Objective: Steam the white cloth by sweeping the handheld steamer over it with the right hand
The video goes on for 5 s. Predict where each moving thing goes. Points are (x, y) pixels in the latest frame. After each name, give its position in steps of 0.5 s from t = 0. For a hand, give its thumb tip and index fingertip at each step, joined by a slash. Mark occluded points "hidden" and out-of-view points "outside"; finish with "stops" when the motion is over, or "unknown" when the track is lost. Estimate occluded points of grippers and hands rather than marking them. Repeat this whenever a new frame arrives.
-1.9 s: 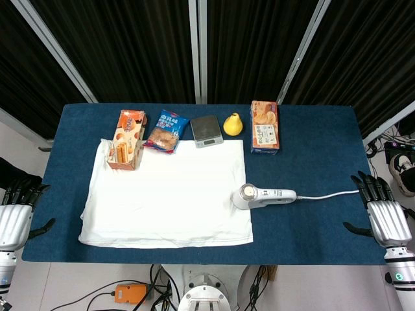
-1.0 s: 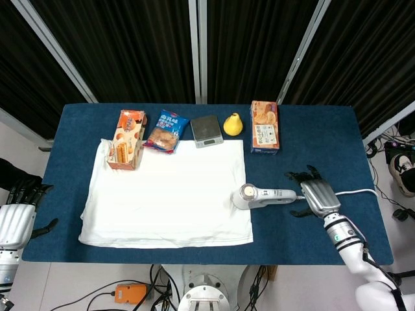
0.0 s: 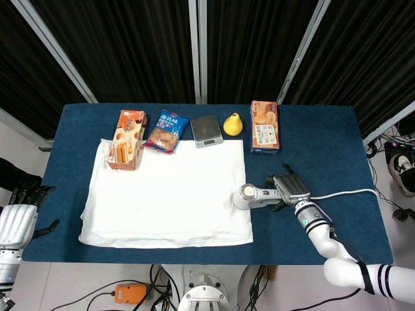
white handheld steamer: (261, 196) (261, 197) (261, 198) (262, 200) (260, 199) (258, 194) (259, 181) (256, 173) (232, 188) (219, 192) (225, 185)
left robot hand: (59, 220)/(55, 187) (59, 222)/(55, 189) (61, 222)/(58, 189) (62, 222)/(60, 190) (63, 222)/(60, 190) (67, 220)/(65, 188) (105, 221)/(108, 192) (144, 225)/(151, 201) (146, 229)/(153, 207) stops
right robot hand: (272, 210)/(266, 184) (271, 213)/(266, 187) (271, 216)/(268, 191) (271, 217)/(267, 192) (266, 212)/(267, 193) (261, 204)/(265, 189) (262, 192)/(266, 176) (259, 184)/(262, 168) (238, 197)/(237, 182) (227, 200)/(223, 186) (233, 193)/(230, 179)

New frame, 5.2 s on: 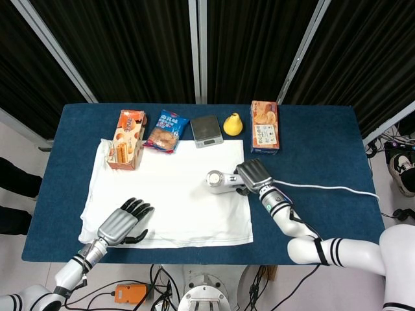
white handheld steamer: (230, 181) (204, 200) (225, 191) (234, 184) (210, 185) (215, 172) (222, 170) (217, 181) (219, 201) (232, 225) (271, 194)
left robot hand: (147, 230)/(154, 208) (148, 230)/(154, 208) (147, 229)/(154, 208) (147, 229)/(153, 208) (147, 228)/(153, 207) (147, 228)/(153, 207) (148, 228)/(154, 206) (148, 228)/(154, 206) (150, 229)/(156, 207) (150, 229)/(157, 207) (138, 217)/(143, 193)
right robot hand: (237, 190)/(235, 175) (211, 206)/(207, 193) (232, 199)/(229, 185) (240, 193)/(237, 178) (215, 193)/(213, 179) (220, 181)/(220, 167) (228, 179)/(227, 165) (223, 189)/(221, 175) (226, 209)/(222, 194) (241, 232)/(235, 218) (273, 204)/(274, 189)

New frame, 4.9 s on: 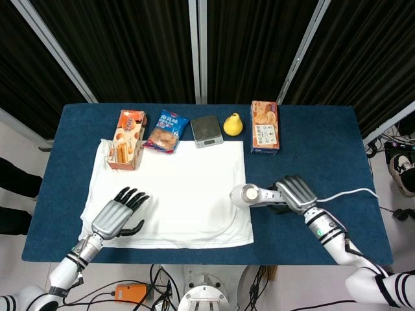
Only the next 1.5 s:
white handheld steamer: (265, 196) (292, 185) (284, 181) (284, 181)
left robot hand: (143, 220)/(149, 196) (115, 206)/(117, 181) (101, 203)/(101, 179) (58, 200)/(53, 175)
right robot hand: (268, 206)/(268, 191) (293, 195)/(296, 180) (292, 202)/(287, 161) (334, 196)/(341, 149)

